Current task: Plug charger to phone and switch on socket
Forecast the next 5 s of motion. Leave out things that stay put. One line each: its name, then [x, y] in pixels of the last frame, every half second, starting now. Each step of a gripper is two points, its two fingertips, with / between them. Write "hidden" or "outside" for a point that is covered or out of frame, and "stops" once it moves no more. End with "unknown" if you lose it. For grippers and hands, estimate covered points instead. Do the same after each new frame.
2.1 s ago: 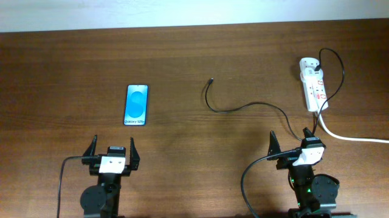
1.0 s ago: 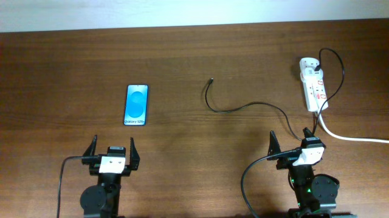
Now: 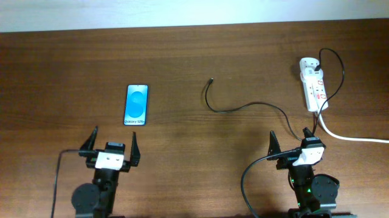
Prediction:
blue-screen Galaxy phone: [136, 105] [136, 105] [136, 105] [136, 105] [136, 105] [136, 105] [136, 105] [136, 105] [135, 104] [143, 101] [157, 96]
robot's left gripper: [98, 130]/[133, 134] [114, 95]/[144, 105] [124, 91]/[152, 94] [119, 91]/[148, 92] [122, 102]/[149, 103] [124, 104]/[149, 104] [124, 104]/[150, 104] [125, 103]/[149, 103] [127, 103]/[147, 103] [128, 95]/[148, 93] [150, 93]/[167, 86]

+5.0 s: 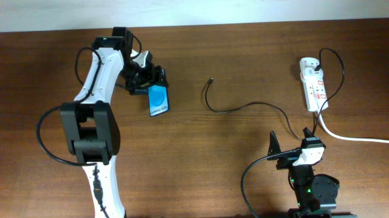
blue-screen Galaxy phone: [157, 96] [157, 85] [163, 84] [162, 85] [155, 88] [155, 88] [156, 89] [163, 85] [176, 79] [172, 82] [165, 86]
robot's left gripper: [150, 93]/[167, 86] [149, 82]/[165, 71] [156, 88]/[169, 72] [156, 89]/[168, 72] [147, 91]/[161, 76] [147, 91]/[161, 76] [147, 92]/[161, 77] [154, 91]/[167, 73] [172, 90]/[178, 67] [165, 94]/[172, 73] [161, 96]/[167, 76]
robot's right gripper: [273, 132]/[304, 129] [273, 132]/[304, 129] [270, 131]/[299, 129] [265, 110]/[292, 111] [255, 90]/[279, 94] [251, 87]/[269, 91] [244, 80]/[257, 85] [238, 74]/[252, 79] [238, 74]/[252, 80] [230, 73]/[244, 78] [182, 84]/[196, 89]

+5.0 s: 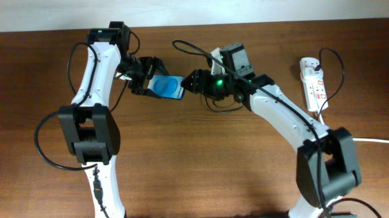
blue-screen Galaxy phone: [165, 86] [182, 88] [181, 87] [186, 86] [201, 78] [218, 68] [235, 59] [224, 58] [212, 57] [205, 54] [207, 52]
robot's left gripper: [161, 96]/[167, 76] [176, 96]/[185, 77] [177, 96]/[185, 76] [177, 97]/[186, 74] [178, 93]/[190, 67] [188, 66]/[199, 46] [193, 63]/[200, 44] [200, 58]/[207, 40] [197, 54]/[205, 36] [199, 49]/[203, 39] [204, 48]/[206, 44]
robot's right gripper: [182, 84]/[196, 89] [178, 87]/[189, 92] [184, 88]/[188, 89] [188, 86]/[189, 87] [199, 82]/[199, 82] [227, 66]/[227, 66] [239, 60]/[239, 60] [219, 60]/[219, 60] [210, 58]/[210, 58] [204, 57]/[204, 57] [206, 55]/[206, 55]

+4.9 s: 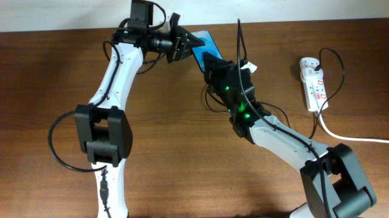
blue-screen Galaxy phone: [207, 52] [207, 51] [198, 49] [190, 46] [181, 46] [172, 48] [172, 47] [167, 48] [150, 46] stops
robot's left gripper: [202, 47]/[204, 43] [207, 47]/[208, 46] [207, 47]/[208, 46] [201, 45]/[201, 44] [174, 37]/[174, 36] [173, 43]/[173, 43] [173, 43]/[173, 42] [170, 45]/[170, 45] [152, 41]/[152, 41] stops
robot's right gripper: [206, 55]/[205, 55] [207, 54]/[207, 54] [207, 53]/[206, 55] [206, 41]/[205, 63] [229, 49]/[236, 66] [232, 76]/[251, 90] [234, 82]/[255, 95] [234, 85]/[246, 91] [213, 71]/[222, 78] [203, 84]/[209, 89] [205, 87]/[206, 87]

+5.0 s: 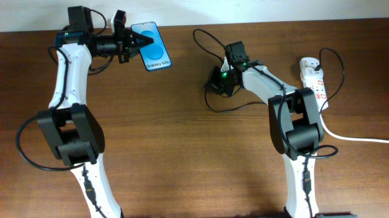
blue-screen Galaxy phone: [151, 46] [158, 47] [179, 48] [181, 33] [181, 31] [185, 32] [186, 32] [185, 32] [181, 37] [184, 37] [185, 38]
black charger cable: [277, 107] [283, 103] [282, 108] [267, 102] [263, 101] [264, 104] [265, 104] [264, 101] stops
robot's left gripper: [152, 42]/[152, 41] [159, 43]/[159, 43] [182, 43]/[183, 43] [182, 28]/[182, 27] [182, 25]/[182, 25] [188, 27]/[188, 27] [188, 27]/[188, 26] [187, 27]/[187, 26] [182, 32]/[182, 31] [187, 33]/[187, 32] [187, 32]/[187, 32]
robot's right gripper: [205, 86]/[206, 87] [221, 66]/[221, 66] [226, 88]/[226, 88] [192, 80]/[192, 80] [184, 77]/[184, 77] [184, 89]/[184, 89] [187, 81]/[188, 81] [186, 81]/[186, 81] [188, 80]/[188, 80] [185, 81]/[185, 81] [187, 78]/[188, 78]

